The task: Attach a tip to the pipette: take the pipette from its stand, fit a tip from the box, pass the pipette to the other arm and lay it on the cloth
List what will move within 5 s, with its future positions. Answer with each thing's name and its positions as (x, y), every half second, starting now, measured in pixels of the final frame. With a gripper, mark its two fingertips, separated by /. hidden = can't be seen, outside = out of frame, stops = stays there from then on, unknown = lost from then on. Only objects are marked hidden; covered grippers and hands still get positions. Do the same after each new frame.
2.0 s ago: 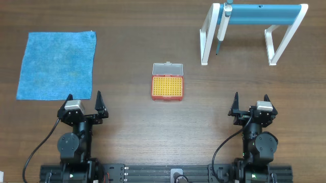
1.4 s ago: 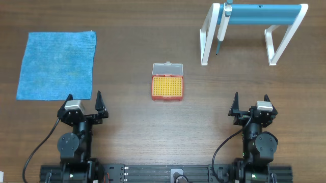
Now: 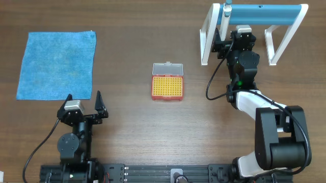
white and blue pipette: (224, 24) (233, 23) (234, 22) (187, 56) (171, 60) (164, 62) (164, 62) (164, 63) (164, 64) (163, 53) (181, 72)
yellow pipette tip: (166, 86) (166, 86) (166, 86) (166, 86) hidden hidden hidden hidden hidden hidden (193, 113)
right gripper: (216, 28)/(241, 28) (225, 24)/(238, 24) (225, 22)/(238, 23) (176, 54)/(189, 54) (160, 61)/(173, 60) (153, 65)/(166, 63) (153, 65)/(166, 63) (153, 66)/(166, 64) (153, 67)/(167, 65) (151, 54)/(166, 53) (172, 81)/(186, 76)

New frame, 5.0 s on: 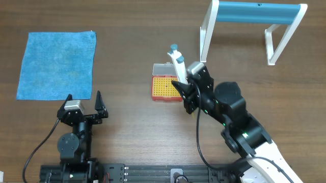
white and blue pipette: (181, 72) (197, 77) (198, 76) (192, 82) (187, 88) (181, 94) (168, 86) (146, 77) (87, 62) (54, 54) (57, 55)
yellow pipette tip: (193, 113) hidden hidden hidden hidden (184, 144) (175, 135) (168, 127) hidden hidden hidden
left gripper: (70, 94)/(99, 91) (70, 94)/(99, 91) (92, 93)/(114, 94) (124, 91)/(137, 91) (156, 90)/(161, 88) (188, 88)/(185, 85) (174, 75)/(171, 76) (149, 63)/(148, 66) (86, 52)/(91, 54) (50, 48)/(58, 48) (50, 48)/(61, 49)
right gripper: (172, 81)/(186, 76) (184, 84)/(201, 81) (184, 84)/(202, 81) (178, 92)/(192, 88) (172, 100)/(181, 95) (166, 107)/(171, 102) (173, 110)/(182, 102) (181, 109)/(193, 102) (197, 97)/(205, 104) (206, 88)/(212, 103) (205, 83)/(210, 98)

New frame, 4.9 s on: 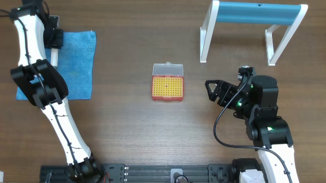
white and blue pipette: (55, 54) (66, 59) stops
left gripper: (50, 47)/(59, 47) (50, 54)/(68, 57) (63, 62)/(69, 43) (63, 111)/(84, 102) (64, 114)/(94, 112) (73, 91)/(100, 90) (75, 93)/(101, 91) stops
right gripper: (205, 83)/(210, 98) (205, 82)/(210, 98) (236, 119)/(265, 118) (237, 121)/(265, 123) (237, 123)/(265, 126) (237, 123)/(265, 126) (237, 122)/(266, 124) (233, 90)/(262, 90) (227, 93)/(253, 93) stops

